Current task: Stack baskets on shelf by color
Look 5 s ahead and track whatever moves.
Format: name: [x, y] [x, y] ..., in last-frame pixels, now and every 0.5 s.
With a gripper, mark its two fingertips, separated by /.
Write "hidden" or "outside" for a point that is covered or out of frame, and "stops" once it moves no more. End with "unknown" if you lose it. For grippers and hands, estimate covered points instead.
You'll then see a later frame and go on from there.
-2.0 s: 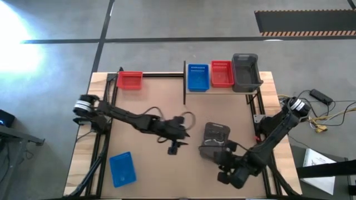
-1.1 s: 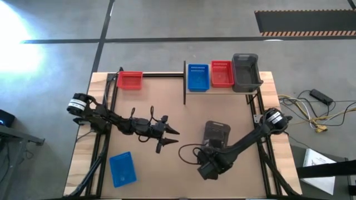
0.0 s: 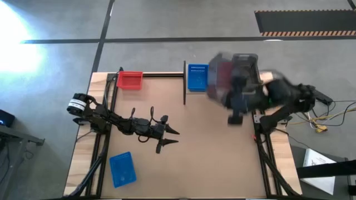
grey plastic basket: [224, 78] [240, 65] [251, 61] [249, 68] [249, 71] stops
red plastic basket: [130, 80] [130, 80] [130, 80] [130, 80] [130, 80] [130, 80] [130, 80] [130, 80] [129, 81] [129, 81] [141, 97]
robot's left gripper: [180, 134]/[179, 141] [180, 134]/[179, 141] [180, 134]/[179, 141] [180, 134]/[179, 141] [180, 134]/[179, 141] [181, 133]/[180, 140] [175, 124]/[176, 131] [147, 90]/[151, 95] [141, 81]/[147, 86] [142, 78]/[148, 81] [141, 88]/[141, 88]
robot's right gripper: [221, 103]/[221, 103] [240, 70]/[240, 70] [247, 77]/[247, 77] [249, 83]/[249, 83] [250, 85]/[250, 83] [246, 82]/[250, 76] [216, 104]/[217, 99] [205, 143]/[206, 137] [208, 152]/[209, 147] [210, 154]/[212, 149] [212, 157]/[213, 152]

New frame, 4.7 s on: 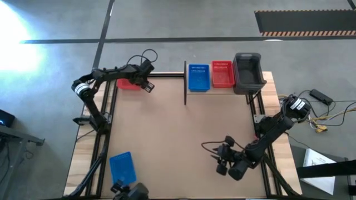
red plastic basket: [129, 81] [150, 108] [173, 132] [209, 143] [212, 143] [214, 143] [215, 142] [214, 139] [218, 104] [221, 77] [222, 70]
robot's left gripper: [141, 80]/[144, 83] [146, 101]/[146, 101] [175, 149]/[175, 149] [206, 157]/[206, 157] [210, 138]/[210, 145] [190, 127]/[190, 135] [183, 127]/[183, 134] stops
robot's right gripper: [211, 156]/[212, 151] [213, 161]/[214, 156] [220, 169]/[221, 163] [221, 170]/[222, 164] [219, 159]/[221, 154] [210, 156]/[212, 151] [207, 156]/[208, 152] [212, 157]/[212, 157] [218, 114]/[218, 114] [224, 77]/[224, 77] [223, 82]/[223, 82]

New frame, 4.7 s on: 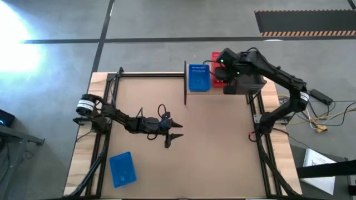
red plastic basket: [222, 67] [222, 72] stops
blue plastic basket: [122, 169] [122, 169] [122, 169] [122, 169] [122, 169] [122, 169] [122, 169] [122, 169] [127, 164] [157, 152] [191, 114]
robot's left gripper: [183, 127]/[184, 134] [183, 127]/[184, 134] [183, 127]/[184, 134] [184, 127]/[184, 134] [184, 131]/[184, 139] [164, 139]/[163, 147] [130, 169]/[131, 177] [123, 181]/[125, 189] [126, 182]/[126, 182] [156, 168]/[156, 168] [188, 124]/[188, 124]
robot's right gripper: [222, 78]/[222, 78] [223, 82]/[223, 82] [223, 84]/[223, 80] [218, 84]/[219, 81] [200, 133]/[200, 133] [205, 140]/[205, 140] [201, 139]/[201, 139] [201, 139]/[201, 139] [200, 139]/[200, 139] [205, 151]/[205, 151] [206, 149]/[206, 149]

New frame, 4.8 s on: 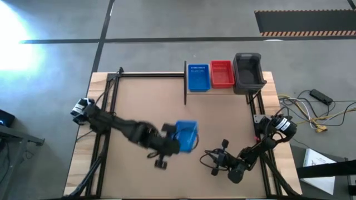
blue plastic basket: [185, 136] [199, 82] [202, 73] [201, 73] [199, 71] [199, 73] [200, 75] [199, 77] stops
robot's left gripper: [177, 150]/[177, 150] [194, 89]/[194, 89] [199, 85]/[199, 85] [199, 84]/[199, 84] [197, 83]/[197, 83] [196, 81]/[196, 84] [196, 82]/[196, 84] [196, 83]/[196, 83] [197, 86]/[197, 87] [196, 86]/[195, 92] [200, 85]/[200, 90]
robot's right gripper: [205, 151]/[205, 151] [205, 148]/[205, 148] [204, 144]/[204, 144] stops

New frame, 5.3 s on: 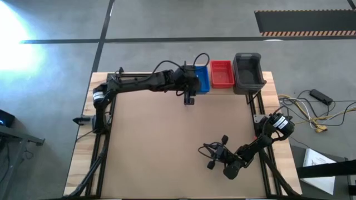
robot's left gripper: [201, 82]/[201, 87] [202, 83]/[202, 88] [201, 89]/[200, 94] [201, 93]/[201, 98] [192, 106]/[191, 111] [173, 106]/[174, 110] [158, 108]/[158, 112] [147, 110]/[148, 114] [144, 115]/[144, 115] [141, 111]/[141, 111] [141, 110]/[141, 110]
robot's right gripper: [204, 144]/[204, 144] [204, 144]/[204, 144] [204, 144]/[204, 144] [206, 147]/[206, 147] [216, 139]/[216, 139] [222, 129]/[222, 129] [224, 119]/[224, 119] [225, 118]/[225, 118] [225, 117]/[225, 117] [225, 115]/[225, 115] [225, 110]/[225, 110]

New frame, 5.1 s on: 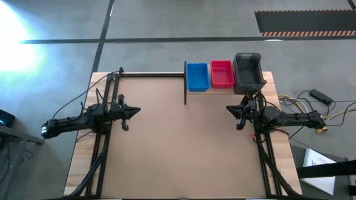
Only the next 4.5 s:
robot's right gripper: [225, 109]/[225, 109] [224, 117]/[224, 117] stops

